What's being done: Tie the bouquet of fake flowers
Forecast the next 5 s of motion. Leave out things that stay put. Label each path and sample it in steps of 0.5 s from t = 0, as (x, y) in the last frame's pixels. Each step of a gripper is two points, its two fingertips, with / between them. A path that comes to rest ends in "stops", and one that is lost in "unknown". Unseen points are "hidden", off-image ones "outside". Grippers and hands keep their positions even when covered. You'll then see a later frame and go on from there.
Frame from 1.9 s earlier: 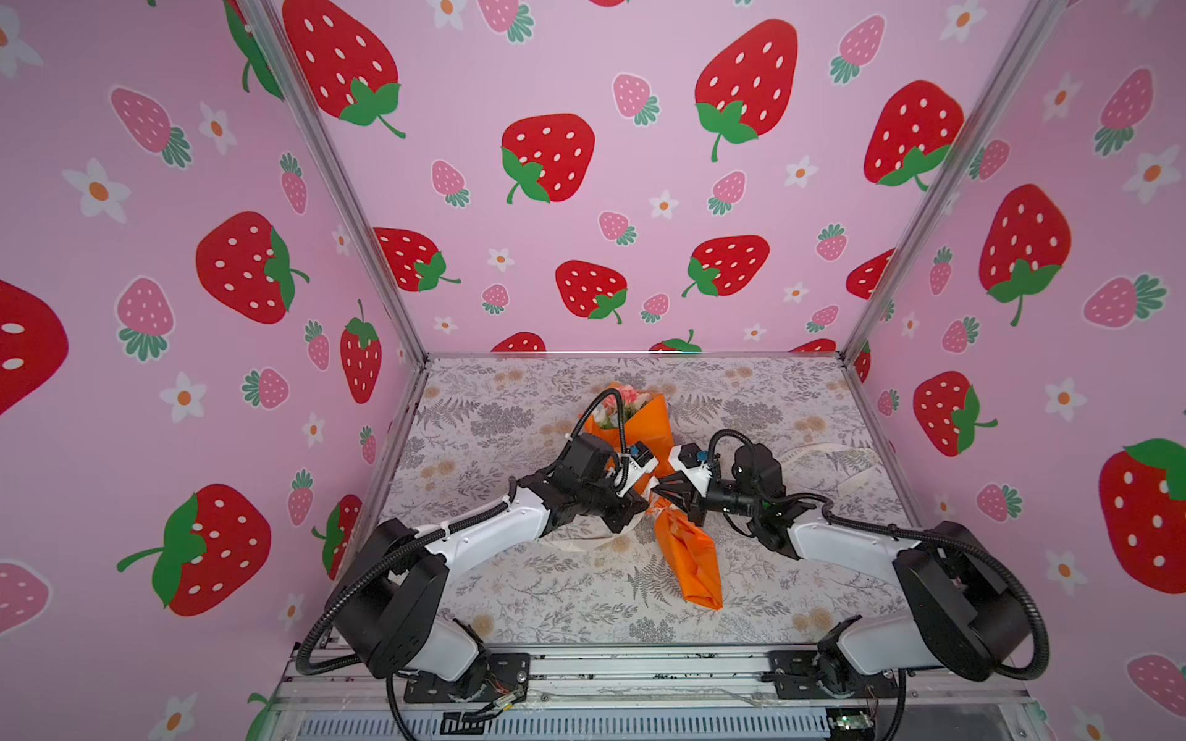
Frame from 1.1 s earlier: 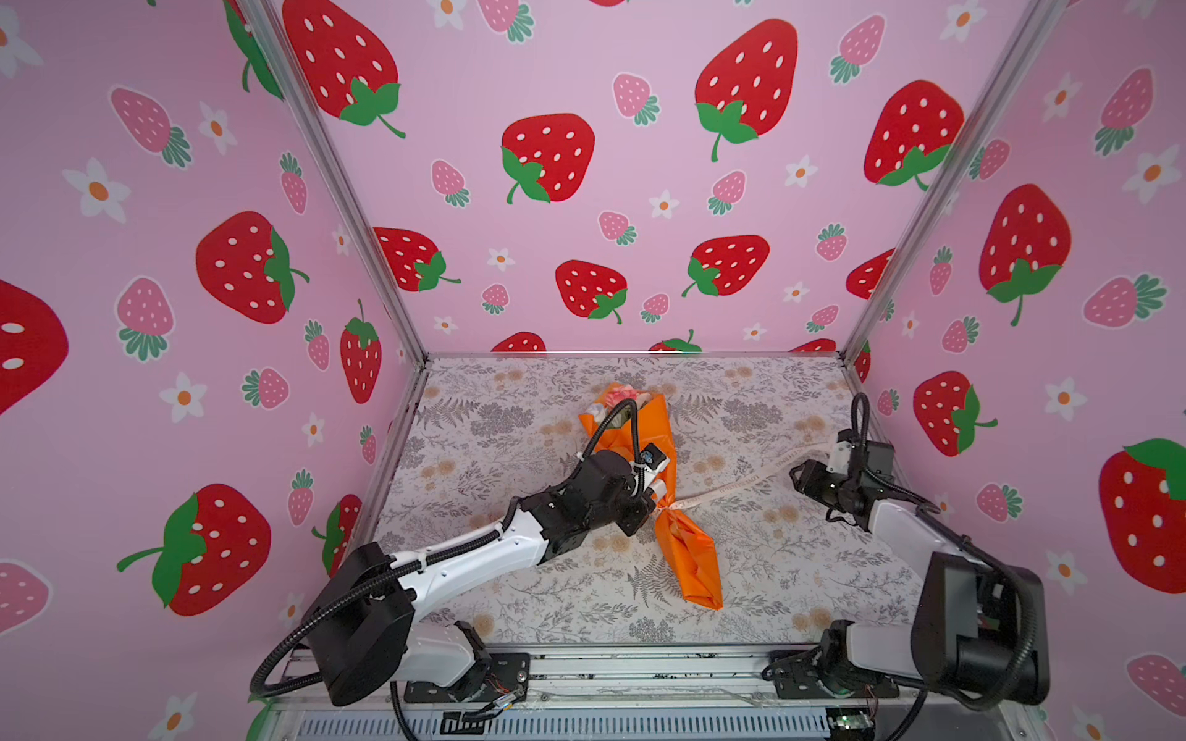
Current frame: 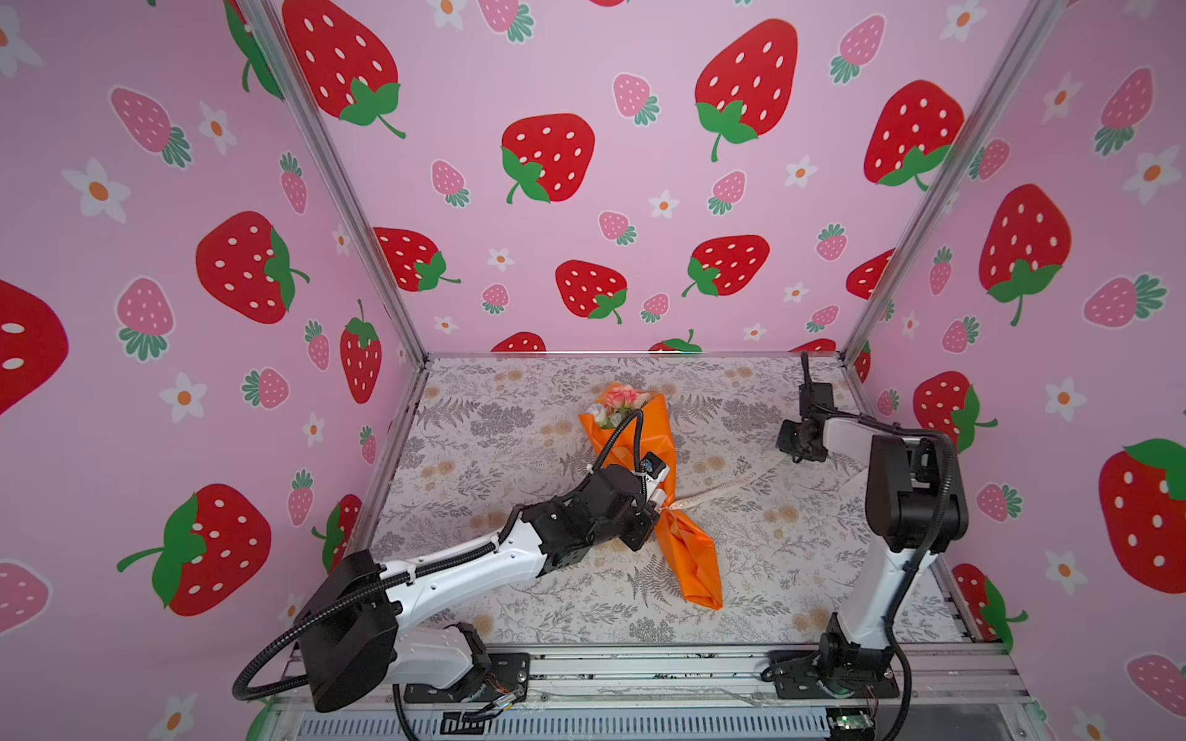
cream ribbon: (689, 496) (679, 492) (669, 487) (647, 489) (634, 487) (611, 484) (591, 486) (586, 494) (580, 501) stops
left gripper: (656, 519)/(660, 508) (650, 521)/(654, 511) (645, 524)/(649, 515) (634, 520)/(641, 513) (629, 519)/(637, 514) (630, 522)/(638, 516) (636, 523)/(643, 517) (642, 520)/(648, 513) (648, 516)/(652, 509) stops
right gripper: (782, 452)/(778, 445) (704, 439)/(701, 432) (626, 426)/(625, 419) (602, 444)/(600, 438) (577, 435)/(576, 430) (548, 428)/(546, 424) (557, 444)/(555, 440) (602, 467)/(600, 460) (647, 489)/(645, 481) (657, 504)/(653, 493) (650, 507)/(647, 496)

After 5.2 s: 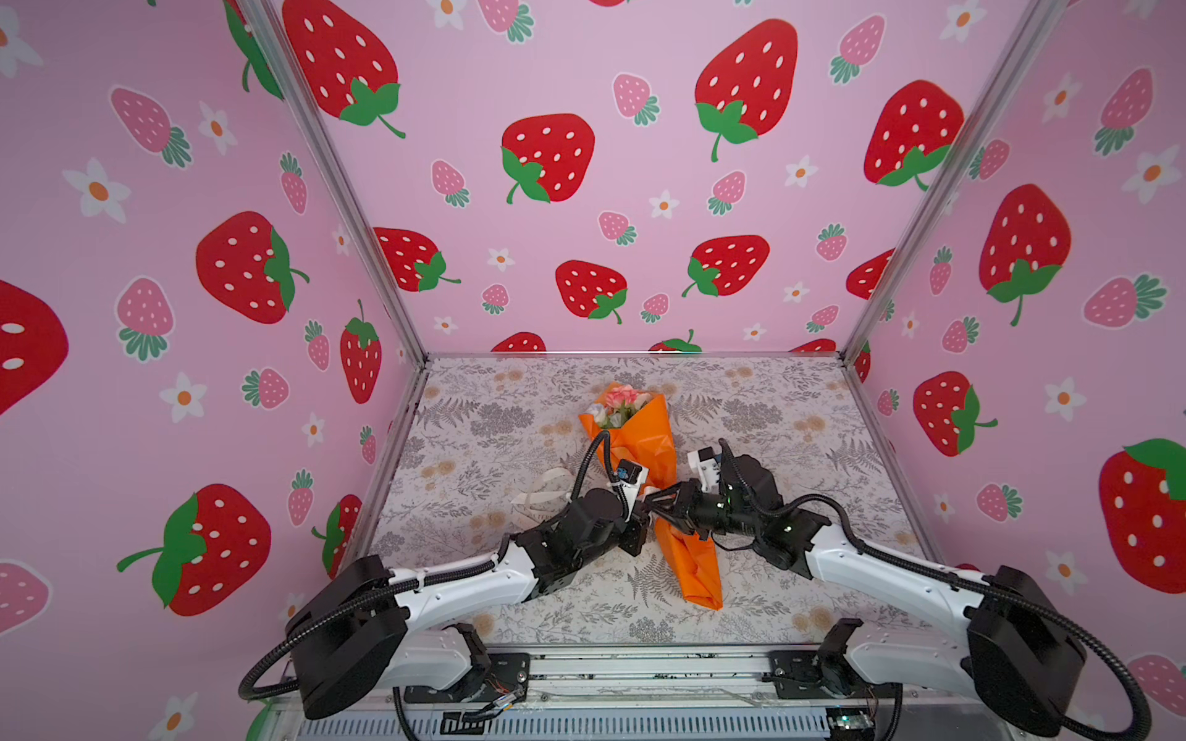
cream ribbon: (578, 504) (590, 508) (597, 513) (593, 515) (593, 514) (607, 512) (640, 515) (663, 524) (666, 528) (670, 544) (666, 557)
left gripper: (649, 511)/(652, 504) (632, 512)/(636, 503) (597, 513)/(606, 505) (544, 512)/(559, 509) (535, 508)/(548, 501) (572, 510)/(580, 501) (653, 530)/(657, 521) (714, 539)/(718, 530) (727, 544)/(731, 535) (740, 549)/(748, 540) (723, 535)/(734, 526)
right gripper: (647, 506)/(645, 496) (652, 499)/(650, 492) (656, 494)/(654, 488) (655, 493)/(653, 487) (653, 493)/(651, 487) (654, 482)/(652, 477) (659, 466)/(657, 460) (668, 463)/(666, 458) stops

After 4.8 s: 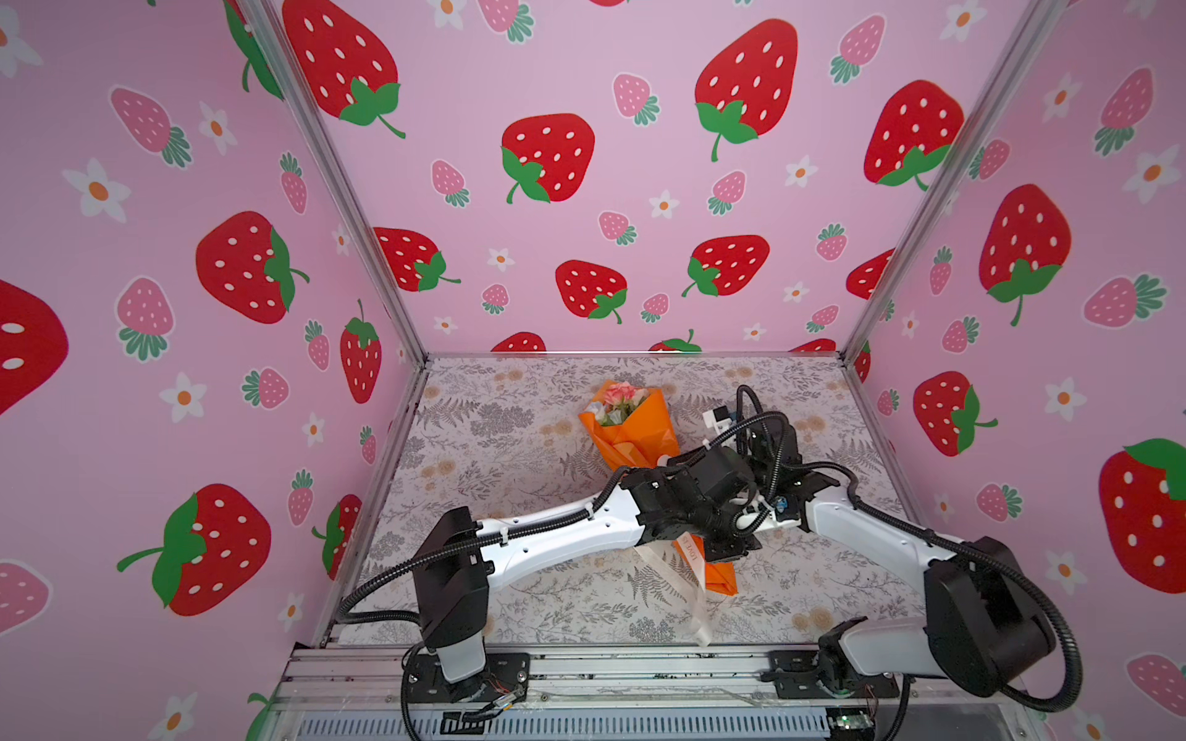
cream ribbon: (673, 559) (659, 554) (650, 550) (650, 550) (650, 550) (650, 550) (650, 550) (650, 546) (660, 534) (677, 515) (667, 511)
left gripper: (747, 552)/(760, 543) (696, 516)/(705, 506) (668, 494)/(675, 483) stops
right gripper: (671, 467)/(669, 461) (669, 469)/(667, 464) (668, 471)/(666, 465) (670, 471)/(669, 465) (678, 481)/(676, 473) (674, 565)/(670, 555) (673, 637)/(665, 626) (688, 648)/(680, 639) (718, 584)/(712, 575) (741, 483)/(738, 472) (745, 467)/(741, 454)

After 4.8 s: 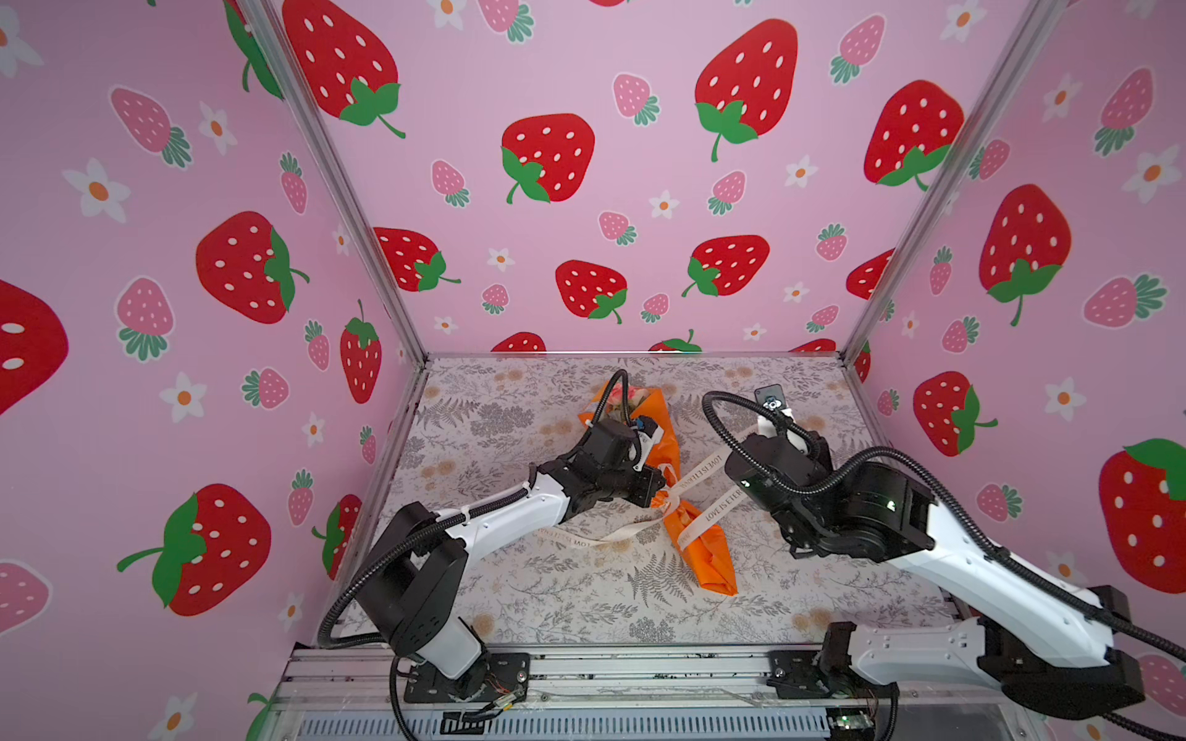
cream ribbon: (674, 506) (656, 518) (652, 521) (652, 521) (652, 521) (652, 521) (652, 521) (660, 510) (669, 505) (684, 510) (688, 511)
left gripper: (662, 487)/(667, 480) (662, 490)/(667, 483) (662, 491)/(667, 484) (659, 494)/(664, 486) (655, 498)/(660, 490) (650, 502)/(654, 495) (649, 504)/(653, 496) (647, 505)/(651, 498) (647, 509)/(650, 501) (641, 521)/(645, 514) (637, 530)/(641, 523)
right gripper: (736, 469)/(732, 458) (759, 464)/(755, 448) (720, 514)/(715, 500) (714, 525)/(707, 511) (721, 524)/(710, 508) (726, 526)/(710, 504) (714, 535)/(704, 516) (722, 487)/(719, 477) (756, 498)/(752, 491) (743, 486)/(735, 473) (699, 492)/(694, 480)

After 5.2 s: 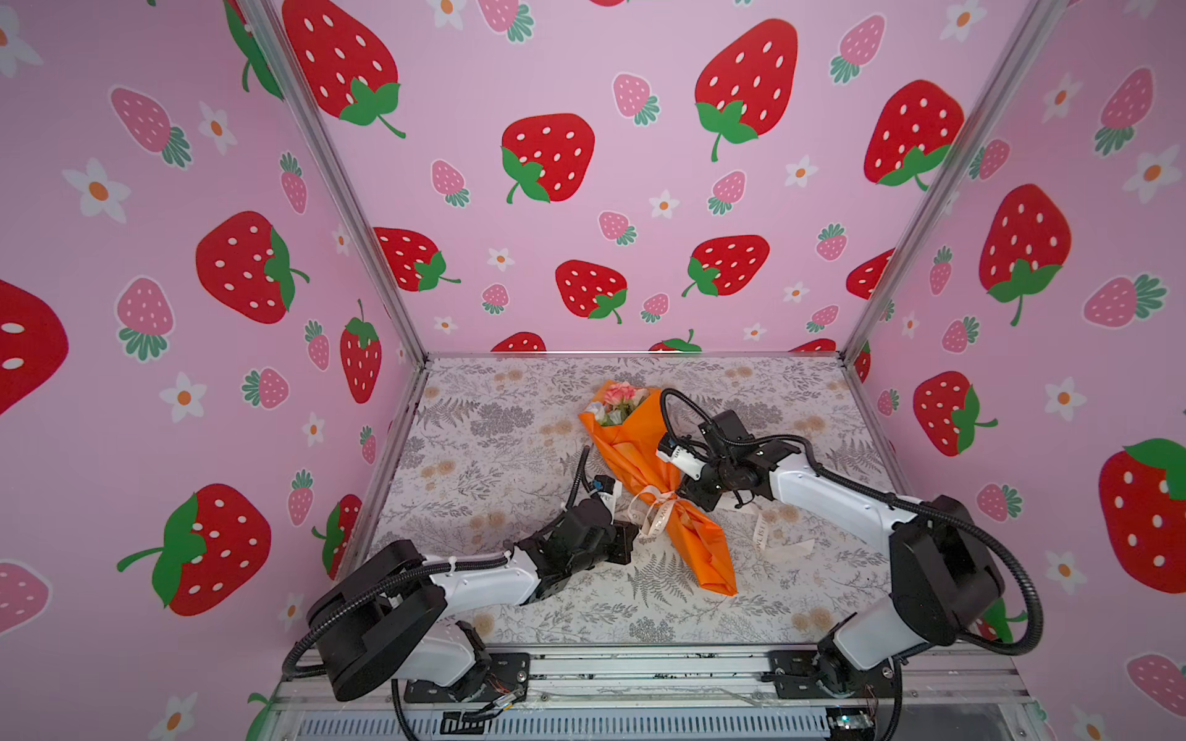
cream ribbon: (688, 511) (684, 511) (680, 511) (662, 508) (641, 512) (641, 522) stops
left gripper: (636, 534)/(639, 526) (630, 530)/(634, 522) (630, 528)/(634, 521) (623, 543)/(626, 535) (615, 538)/(619, 530) (609, 524)/(615, 515) (617, 522)/(623, 512) (636, 517)/(642, 508) (643, 512)/(649, 502) stops
right gripper: (680, 496)/(676, 487) (671, 500)/(667, 493) (671, 496)/(667, 489) (680, 484)/(676, 474) (662, 494)/(658, 488) (661, 508)/(657, 501) (661, 515)/(657, 507) (669, 505)/(665, 497) (665, 504)/(660, 497) (659, 507)/(655, 500) (667, 498)/(662, 491)

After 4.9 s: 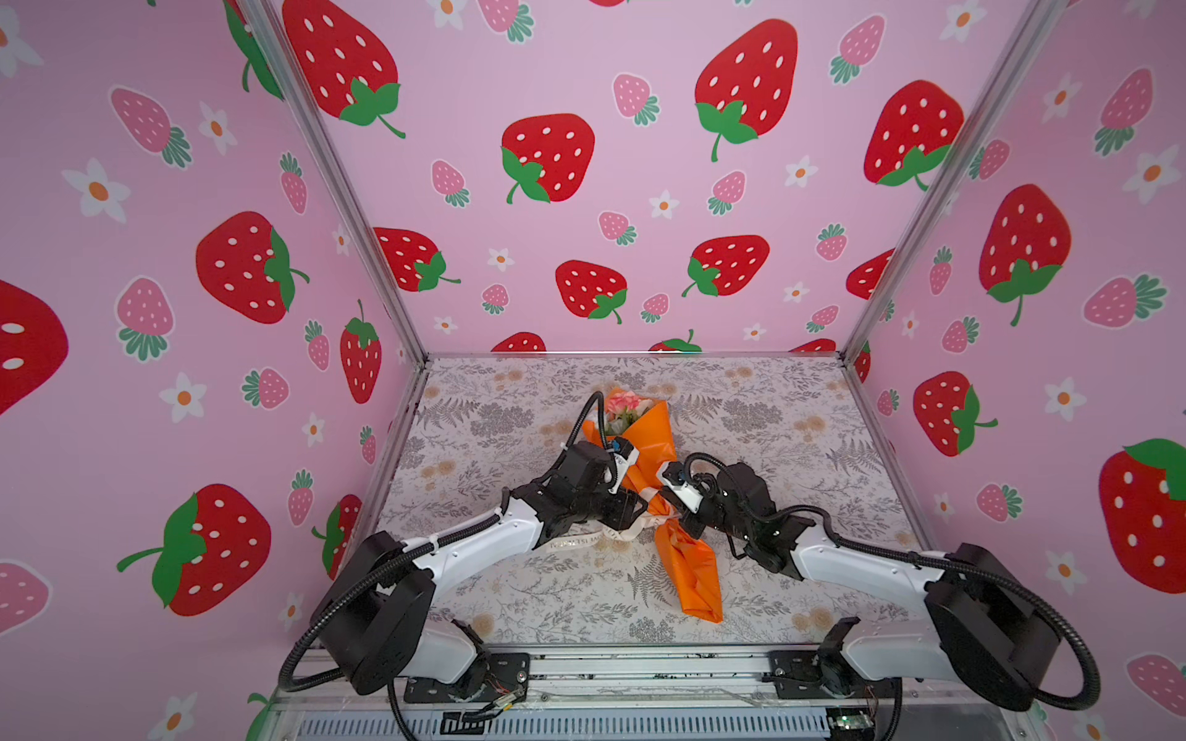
left gripper: (643, 511)/(649, 502) (649, 509)/(654, 502) (645, 505)/(650, 498) (641, 499)/(646, 492) (639, 496)/(645, 489) (640, 497)/(645, 489) (642, 498)/(647, 491) (646, 498)/(651, 491) (651, 500)/(656, 492) (662, 508)/(667, 500) (671, 511)/(676, 504)
right gripper: (665, 498)/(660, 491) (673, 498)/(669, 489) (690, 501)/(687, 492) (716, 516)/(711, 505) (742, 529)/(738, 515) (752, 528)/(748, 516) (742, 520)/(739, 510) (718, 488)/(715, 481) (726, 512)/(723, 502) stops

